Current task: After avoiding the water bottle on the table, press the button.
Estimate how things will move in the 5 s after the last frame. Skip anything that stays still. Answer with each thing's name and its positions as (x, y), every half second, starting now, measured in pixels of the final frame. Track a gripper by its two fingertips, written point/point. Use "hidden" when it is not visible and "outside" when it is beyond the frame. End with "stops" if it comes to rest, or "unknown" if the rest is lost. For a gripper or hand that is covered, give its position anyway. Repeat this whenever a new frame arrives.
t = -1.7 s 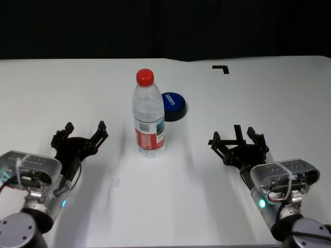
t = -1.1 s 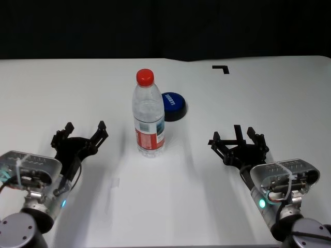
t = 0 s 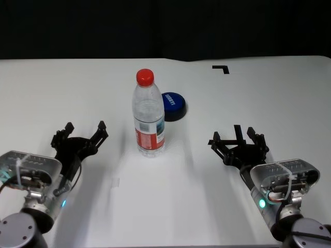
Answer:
robot's left gripper: (59, 118)/(93, 123) (59, 118)/(93, 123) (59, 118)/(93, 123) (60, 118)/(94, 123) (60, 120)/(94, 126) (55, 123)/(90, 131) (61, 129)/(96, 141) (82, 134)/(116, 150) (95, 136)/(128, 156) (96, 139)/(128, 162) (97, 139)/(128, 162)

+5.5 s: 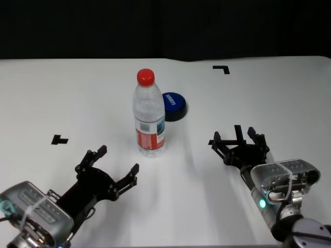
robot's left gripper: (97, 135)/(128, 156) (99, 122)/(129, 143) (106, 112)/(135, 132) (109, 113)/(138, 132) (107, 114)/(136, 133) (105, 114)/(134, 133) (106, 114)/(135, 133) (106, 114)/(135, 133) (105, 113)/(134, 132) (93, 108)/(123, 126) (67, 99)/(99, 117)

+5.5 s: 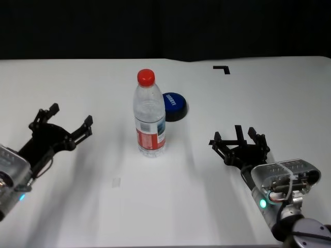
robot's left gripper: (47, 93)/(81, 111) (47, 86)/(80, 103) (56, 79)/(88, 97) (63, 73)/(94, 90) (72, 67)/(102, 84) (80, 58)/(110, 76) (87, 48)/(117, 66) (90, 40)/(119, 59) (92, 44)/(119, 64) (95, 56)/(122, 75) (99, 65)/(124, 84)

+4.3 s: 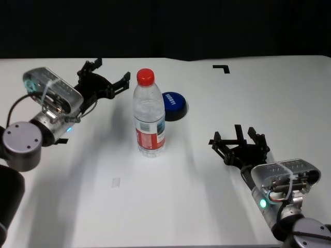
robot's left gripper: (94, 52)/(121, 71) (97, 62)/(123, 81) (101, 67)/(126, 85) (105, 63)/(130, 82) (109, 55)/(134, 75) (115, 48)/(139, 69) (120, 46)/(143, 68) (122, 49)/(144, 71) (124, 53)/(145, 76) (125, 55)/(146, 78) (125, 50)/(146, 73)

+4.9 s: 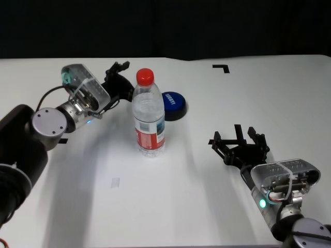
robot's left gripper: (125, 51)/(146, 74) (126, 44)/(147, 68) (130, 44)/(150, 68) (133, 47)/(153, 71) (134, 52)/(153, 76) (133, 56)/(153, 80) (134, 60)/(152, 84) (134, 65)/(152, 89) (133, 65)/(151, 89) (125, 62)/(144, 85) (112, 57)/(132, 82)

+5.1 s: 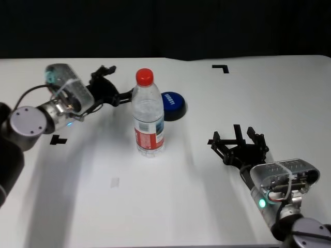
robot's left gripper: (109, 57)/(129, 82) (94, 57)/(115, 82) (77, 59)/(100, 83) (59, 64)/(86, 86) (48, 73)/(77, 93) (52, 91)/(83, 109) (64, 108)/(96, 125) (69, 117)/(102, 134) (76, 124)/(109, 142) (76, 124)/(109, 143) (79, 127)/(112, 145)

